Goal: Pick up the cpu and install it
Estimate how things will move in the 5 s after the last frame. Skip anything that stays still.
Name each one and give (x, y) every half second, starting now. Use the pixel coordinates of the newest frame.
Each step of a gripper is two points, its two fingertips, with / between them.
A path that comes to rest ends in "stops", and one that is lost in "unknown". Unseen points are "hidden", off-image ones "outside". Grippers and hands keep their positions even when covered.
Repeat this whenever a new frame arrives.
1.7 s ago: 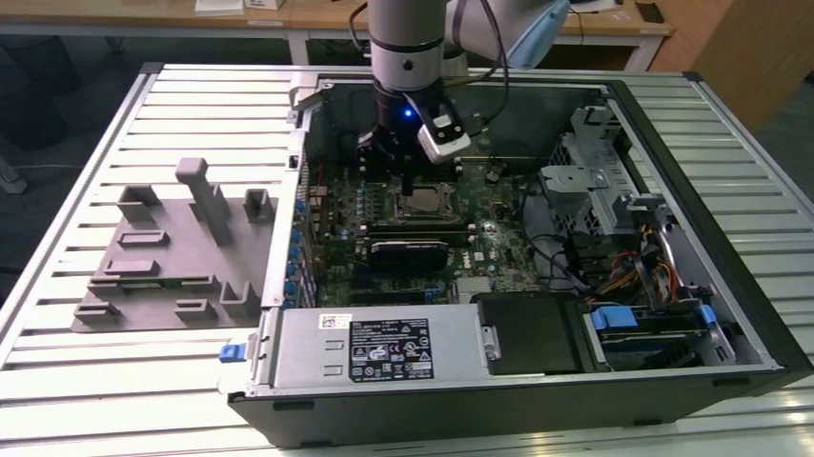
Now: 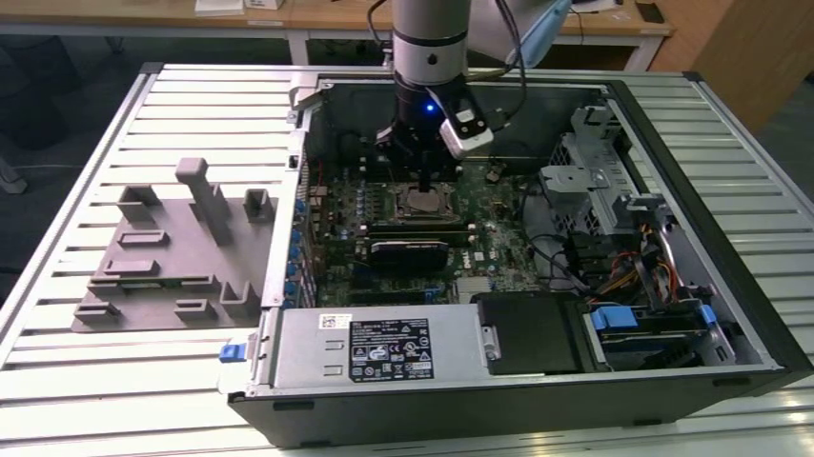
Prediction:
gripper: (426, 189)/(425, 189) (430, 188)/(430, 188) (431, 184)/(430, 184) (431, 183)/(430, 183) (431, 182)/(430, 182) (430, 182)/(430, 182) (426, 182)/(425, 182) (420, 183)/(420, 183) (414, 183)/(413, 183) (407, 183)/(406, 183) (400, 183)/(400, 183)

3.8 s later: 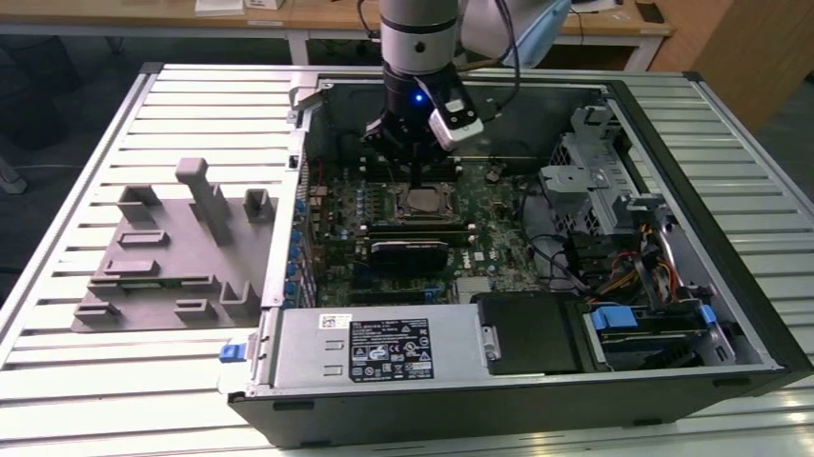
gripper: (416, 183)/(416, 183) (409, 183)/(409, 183) (403, 183)/(403, 183) (395, 183)/(395, 183) (388, 183)/(388, 183) (383, 183)/(383, 183) (380, 179)/(379, 179) (378, 176)/(378, 176) (378, 171)/(377, 171) (377, 168)/(376, 168) (373, 165)/(373, 165)

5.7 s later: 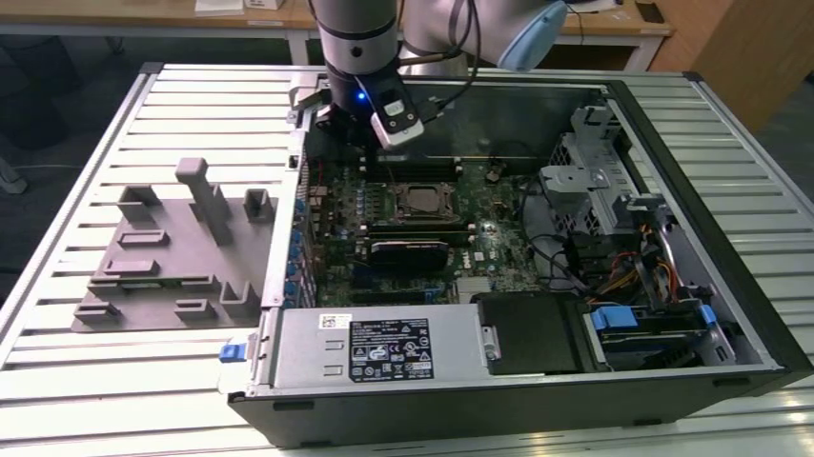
thin metal CPU socket lever: (387, 171) (387, 171) (387, 171) (388, 170) (388, 170) (389, 169) (392, 167) (404, 170) (418, 174) stops
gripper: (373, 160)/(372, 160) (373, 156)/(372, 156) (373, 152)/(372, 152) (373, 150)/(372, 150) (373, 150)/(373, 150) (378, 150)/(378, 150) (385, 150)/(385, 150) (393, 150)/(393, 150) (402, 150)/(401, 150) (410, 150)/(410, 150) (416, 150)/(415, 150)

